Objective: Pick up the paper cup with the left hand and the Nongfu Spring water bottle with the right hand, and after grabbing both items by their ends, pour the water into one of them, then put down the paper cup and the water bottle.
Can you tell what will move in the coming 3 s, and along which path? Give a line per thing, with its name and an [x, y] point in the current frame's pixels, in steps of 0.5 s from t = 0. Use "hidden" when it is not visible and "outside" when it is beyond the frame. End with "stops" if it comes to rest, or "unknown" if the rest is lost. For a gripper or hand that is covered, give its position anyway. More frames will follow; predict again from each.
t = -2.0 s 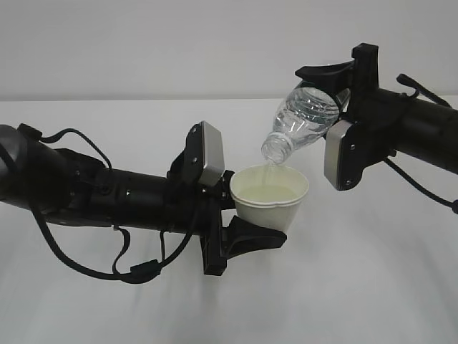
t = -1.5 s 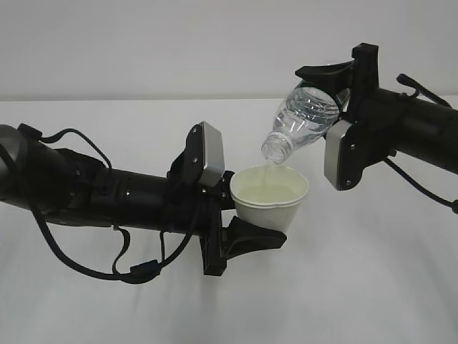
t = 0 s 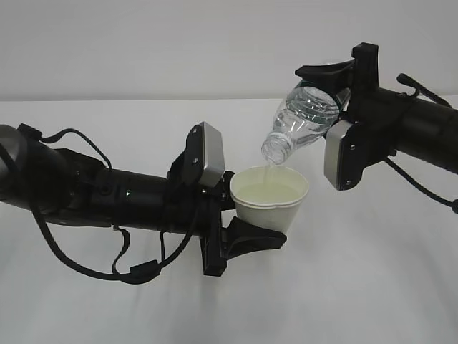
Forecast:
clear plastic water bottle: [309, 113] [309, 113] [309, 113] [309, 112] [308, 110] [311, 105] [314, 100]

